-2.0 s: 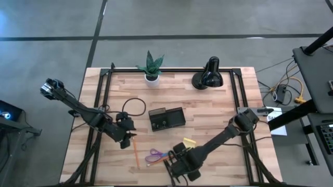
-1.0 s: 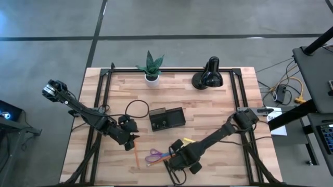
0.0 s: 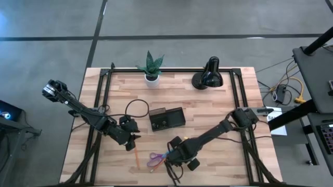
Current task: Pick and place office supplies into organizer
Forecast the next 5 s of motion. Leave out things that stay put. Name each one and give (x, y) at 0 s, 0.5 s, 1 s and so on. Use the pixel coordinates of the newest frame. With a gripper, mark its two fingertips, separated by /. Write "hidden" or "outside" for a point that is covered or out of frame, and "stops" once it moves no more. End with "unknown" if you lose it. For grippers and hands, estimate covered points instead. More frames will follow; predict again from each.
robot's left gripper: (140, 132)/(141, 136) (140, 132)/(141, 136) (140, 131)/(141, 135) (141, 131)/(142, 135) (141, 131)/(142, 134) (141, 130)/(142, 134) (141, 131)/(142, 135) (141, 133)/(142, 137) (142, 134)/(143, 138) (144, 134)/(145, 138) (145, 139)/(145, 143)
robot's right gripper: (183, 155)/(181, 152) (182, 152)/(182, 152) (165, 133)/(165, 133) (159, 125)/(159, 124) (159, 125)/(159, 122) (159, 125)/(160, 119) (158, 127)/(159, 120) (162, 139)/(162, 131) (170, 155)/(169, 148) (167, 160)/(166, 154) (157, 163)/(155, 157)

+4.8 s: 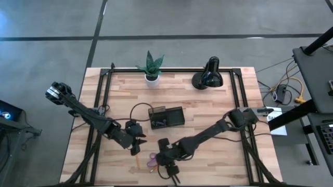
purple-handled scissors: (161, 157) (161, 157) (161, 156) hidden hidden hidden (138, 99) (145, 101) (147, 103) stops
robot's left gripper: (146, 137)/(147, 141) (144, 138)/(145, 142) (144, 136)/(144, 140) (140, 133)/(140, 137) (136, 124)/(137, 128) (130, 115)/(131, 119) (126, 112)/(127, 116) (124, 111)/(125, 114) (125, 110)/(125, 114) (126, 107)/(127, 111) (126, 107)/(127, 111)
robot's right gripper: (161, 163)/(159, 157) (154, 161)/(153, 155) (158, 159)/(156, 154) (157, 154)/(157, 152) (150, 145)/(150, 143) (133, 115)/(133, 114) (133, 93)/(135, 91) (141, 94)/(143, 93) (146, 100)/(148, 98) (145, 103)/(149, 99) (143, 107)/(148, 103)

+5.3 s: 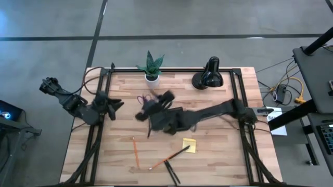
purple-handled scissors: (149, 104) (149, 104) (149, 104) (149, 104) (150, 104) (150, 103) (152, 104) (154, 108) (155, 114) stops
robot's left gripper: (123, 101)/(125, 104) (122, 102)/(124, 103) (127, 99)/(128, 100) (134, 99)/(135, 99) (137, 93)/(137, 94) (139, 90)/(140, 91) (142, 93)/(143, 94) (149, 96)/(149, 97) (140, 96)/(140, 97) (138, 108)/(138, 109) (136, 123)/(137, 124)
robot's right gripper: (144, 93)/(150, 89) (158, 78)/(163, 75) (156, 88)/(160, 85) (156, 88)/(160, 84) (156, 88)/(159, 84) (156, 89)/(159, 86) (156, 89)/(159, 86) (158, 90)/(161, 87) (163, 87)/(166, 84) (175, 122)/(176, 119) (187, 151)/(187, 148)

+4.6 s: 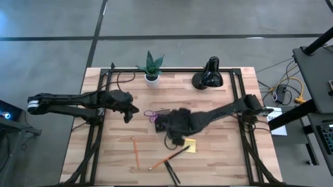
robot's left gripper: (138, 109)/(139, 110) (136, 125)/(136, 126) (128, 142)/(128, 143) (118, 158)/(118, 159) (126, 166)/(125, 167) (135, 166)/(134, 167) (146, 154)/(145, 155) (138, 151)/(137, 152) (132, 149)/(132, 150) (128, 148)/(127, 149) (129, 142)/(129, 143)
robot's right gripper: (176, 129)/(176, 126) (185, 152)/(186, 149) (171, 149)/(173, 147) (163, 159)/(164, 156) (163, 170)/(164, 168) (158, 161)/(159, 159) (158, 160)/(159, 158) (154, 166)/(156, 164) (148, 161)/(151, 158) stops

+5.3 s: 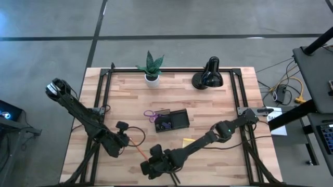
orange pencil: (139, 150) (139, 150) (139, 150) (139, 150) (140, 150) (142, 151) (144, 152) (146, 153) (146, 153) (146, 152) (147, 150)
robot's left gripper: (129, 142)/(129, 143) (130, 143)/(130, 144) (130, 143)/(130, 144) (130, 143)/(130, 144) (129, 142)/(129, 143) (129, 142)/(129, 143) (130, 144)/(130, 145) (134, 146)/(134, 147) (140, 141)/(140, 142) (144, 139)/(140, 142) (147, 139)/(144, 142)
robot's right gripper: (149, 160)/(149, 160) (149, 160)/(149, 160) (149, 161)/(149, 161) (149, 159)/(149, 159) (147, 161)/(147, 161) (148, 162)/(148, 162) (147, 169)/(147, 169) stops

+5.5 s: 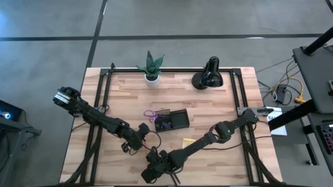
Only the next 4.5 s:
orange pencil: (147, 148) (147, 149) (145, 147) (140, 151) (135, 154) (135, 156) (135, 157) (135, 158) stops
robot's left gripper: (146, 141)/(142, 144) (145, 141)/(141, 144) (148, 142)/(144, 145) (139, 141)/(136, 145) (132, 145)/(130, 148) (129, 146)/(126, 150) stops
robot's right gripper: (148, 167)/(148, 166) (148, 166)/(148, 166) (148, 166)/(148, 166) (148, 166)/(148, 166) (146, 164)/(146, 164) (146, 173)/(147, 173) (143, 168)/(143, 168) (153, 168)/(153, 168) (151, 159)/(151, 159) (150, 159)/(150, 159)

